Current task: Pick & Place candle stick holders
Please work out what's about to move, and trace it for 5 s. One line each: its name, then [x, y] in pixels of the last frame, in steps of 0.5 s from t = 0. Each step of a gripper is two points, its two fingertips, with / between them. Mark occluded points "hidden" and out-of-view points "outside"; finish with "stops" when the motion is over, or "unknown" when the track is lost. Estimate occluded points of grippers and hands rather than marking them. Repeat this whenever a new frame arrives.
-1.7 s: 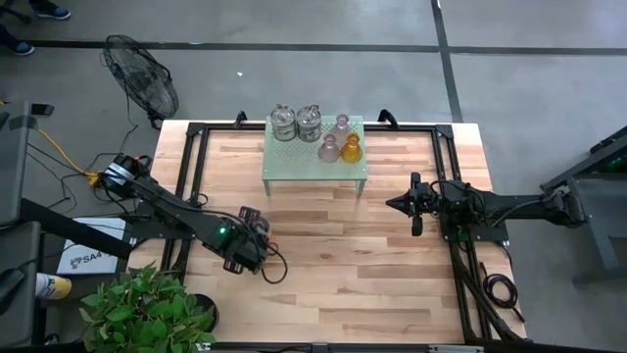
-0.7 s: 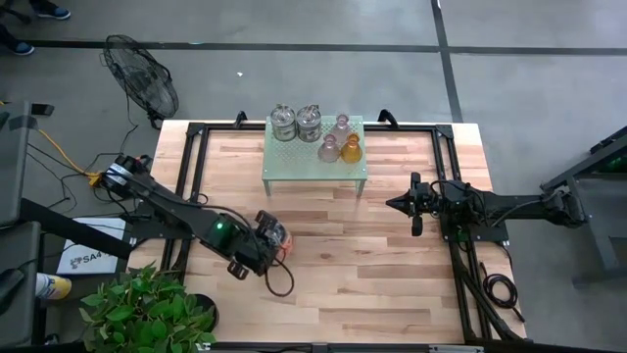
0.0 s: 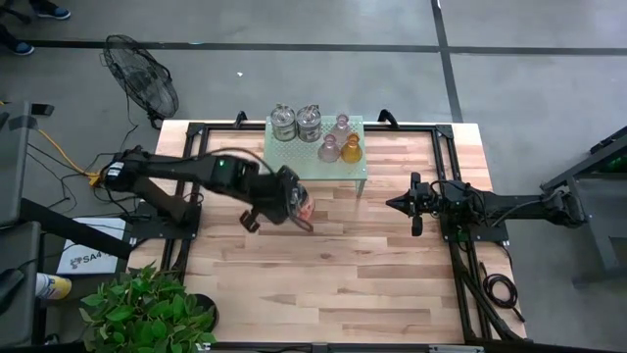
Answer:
glass candle holder with orange decoration: [300, 203] [298, 179] [296, 164] [296, 158] [295, 154] stops
robot's left gripper: [287, 206]/[287, 206] [286, 181]/[286, 181] [280, 165]/[280, 165] [283, 157]/[283, 157] stops

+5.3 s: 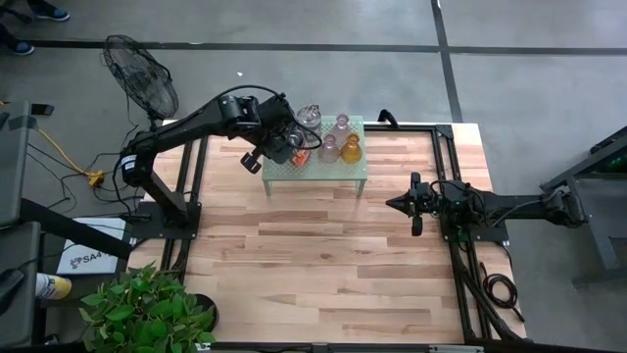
robot's left gripper: [284, 150]/[284, 150] [286, 149]/[285, 150] [285, 144]/[284, 147] [300, 147]/[299, 150] [305, 158]/[305, 158] [312, 190]/[312, 190] [292, 189]/[292, 189] [258, 190]/[258, 190] [243, 205]/[243, 205] [243, 207]/[243, 207] [245, 212]/[245, 212]

